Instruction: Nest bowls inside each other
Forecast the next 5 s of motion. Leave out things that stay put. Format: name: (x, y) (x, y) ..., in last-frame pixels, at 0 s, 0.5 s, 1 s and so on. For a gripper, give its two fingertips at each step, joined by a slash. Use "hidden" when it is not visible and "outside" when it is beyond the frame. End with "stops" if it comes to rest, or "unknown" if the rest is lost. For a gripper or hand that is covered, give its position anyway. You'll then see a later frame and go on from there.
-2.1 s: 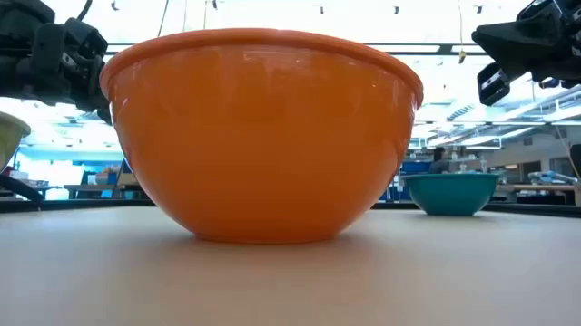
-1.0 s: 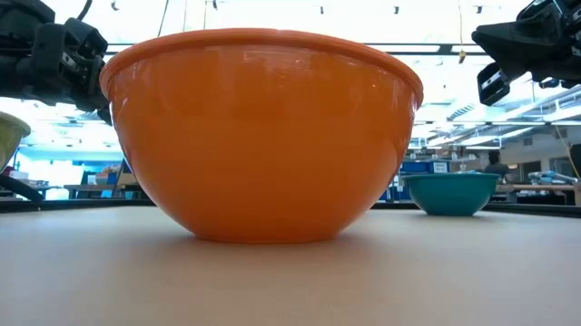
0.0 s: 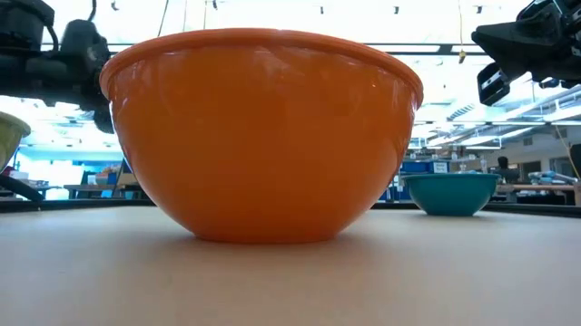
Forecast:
orange bowl: (261, 134) (261, 134) (261, 134) (261, 134) (253, 130) (242, 123) (242, 99) (239, 41) (289, 105) (312, 153) (311, 167)
robot's left gripper: (162, 97)/(162, 97) (163, 87)/(163, 86) (178, 72)/(178, 71) (195, 67)/(196, 60) (176, 76)/(177, 58) (169, 90)/(168, 76) (175, 91)/(177, 80) (175, 94)/(181, 83) (174, 103)/(183, 94) (172, 121)/(183, 112) (137, 128)/(144, 113)
robot's right gripper: (473, 35)/(469, 39) (445, 74)/(445, 77) (432, 127)/(433, 130) (390, 123)/(393, 126) (348, 138)/(368, 155) (334, 131)/(366, 164) (333, 164)/(335, 166) (281, 74)/(282, 76) (328, 119)/(330, 120) (348, 152)/(352, 154) (329, 142)/(346, 150)

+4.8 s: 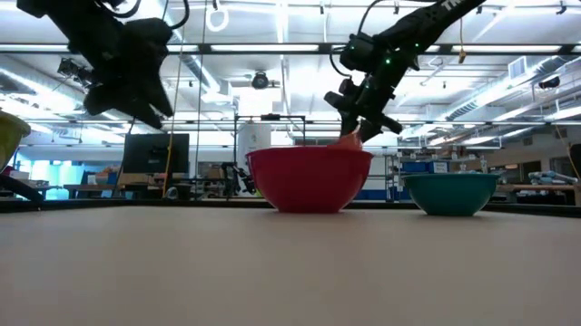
large red bowl: (310, 178) (306, 178) (299, 178) stops
yellow-green bowl: (9, 141) (9, 141) (9, 141) (9, 141) (14, 143) (16, 143) (19, 147) (25, 156) (27, 159) (27, 159) (39, 127)
robot's left gripper: (161, 127)/(171, 116) (57, 136)/(58, 119) (34, 136)/(39, 118) (15, 134)/(1, 114) outside (0, 104)/outside outside outside (80, 86)/(80, 86) (13, 169)/outside outside
robot's right gripper: (337, 147)/(348, 151) (326, 141)/(343, 150) (327, 138)/(341, 145) (303, 87)/(315, 100) (276, 74)/(286, 91) (268, 65)/(278, 80) (268, 66)/(279, 81) (265, 59)/(274, 77) (227, 50)/(238, 74) (163, 39)/(185, 72) (147, 78)/(184, 113)

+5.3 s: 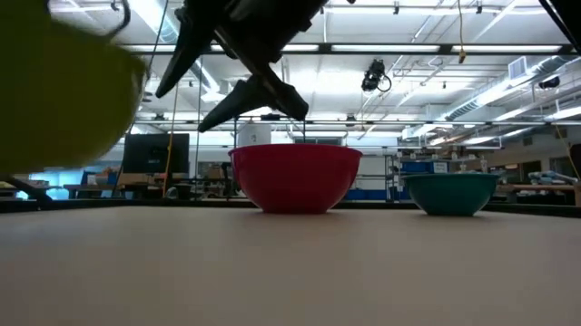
yellow-green bowl: (50, 95) (41, 140) (59, 142) (90, 143) (141, 142) (216, 126) (270, 110) hidden hidden hidden hidden
teal bowl: (451, 194) (451, 194) (451, 194) (451, 194) (451, 194) (451, 194) (451, 194) (451, 194) (451, 194) (447, 194) (416, 175)
robot's left gripper: (40, 146)/(40, 146) (36, 150)/(36, 150) (86, 150)/(86, 149) (130, 143)/(129, 142) (155, 136)/(155, 135) (188, 95)/(195, 79) (185, 92)/(195, 78) (186, 95)/(197, 81) (173, 105)/(185, 92) stops
robot's right gripper: (161, 94)/(200, 128) (180, 82)/(217, 112) (168, 82)/(202, 113) (186, 101)/(199, 112) (200, 115)/(211, 125) (254, 95)/(255, 96) (322, 135)/(323, 136) (313, 155)/(325, 160) (399, 147)/(412, 144) (458, 183)/(471, 183) (441, 184)/(443, 184)

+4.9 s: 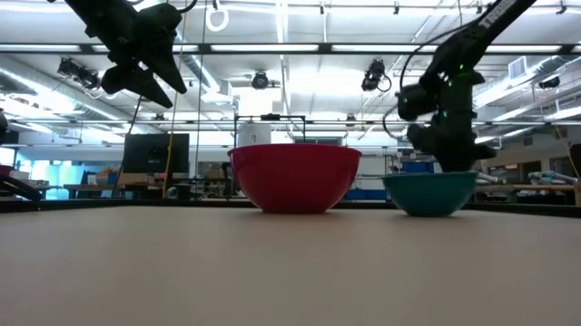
teal bowl: (429, 193) (361, 105) hidden hidden hidden hidden hidden hidden hidden hidden hidden
robot's left gripper: (171, 106)/(184, 93) (161, 109)/(171, 97) (163, 109)/(172, 97) (149, 111)/(158, 99) (145, 93)/(154, 79) (152, 75)/(158, 61) (182, 71)/(187, 57) (229, 82)/(233, 65) (249, 87)/(252, 68) (249, 87)/(252, 69) (209, 52)/(212, 33)
robot's right gripper: (452, 192)/(455, 193) (385, 113)/(386, 114) (319, 147)/(321, 148) (312, 159)/(317, 160) (318, 130)/(330, 135) (364, 108)/(377, 113) (441, 117)/(453, 121) outside outside outside (565, 154)/(566, 154)

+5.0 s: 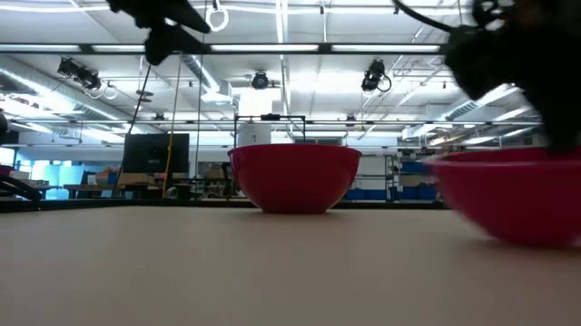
small pink bowl: (527, 197) (341, 182) (329, 192) (329, 192) (325, 188) (291, 196) (284, 197) (274, 176) (243, 97) (284, 141) hidden
robot's left gripper: (209, 52)/(212, 33) (155, 24)/(155, 4) (139, 26)/(138, 6) (138, 36)/(139, 19) (138, 38)/(141, 22) (137, 41)/(142, 26) (139, 48)/(146, 33) (148, 61)/(156, 49) (154, 71)/(163, 60) (156, 69)/(164, 57) (174, 62)/(182, 48)
robot's right gripper: (565, 154)/(566, 154) (302, 92)/(302, 92) (248, 73)/(248, 74) (334, 117)/(347, 122) (334, 187)/(357, 196) (284, 119)/(285, 119) (329, 145)/(343, 151) (311, 192)/(331, 202) (256, 96)/(257, 98) (306, 142)/(309, 144) (302, 139)/(319, 148)

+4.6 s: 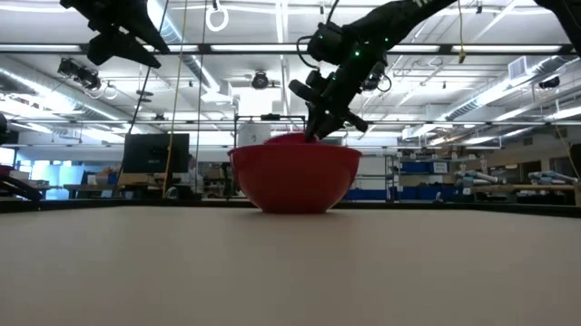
robot's left gripper: (159, 67)/(167, 54) (176, 66)/(184, 53) outside outside outside (155, 44)/(155, 44) (157, 74)/(157, 74) (152, 56)/(152, 56) (147, 63)/(147, 62) (147, 58)/(147, 58) (147, 58)/(147, 58)
robot's right gripper: (305, 142)/(309, 144) (305, 138)/(323, 147) outside outside (430, 4)/(429, 5) outside (462, 37)/(461, 37) (466, 56)/(466, 57) stops

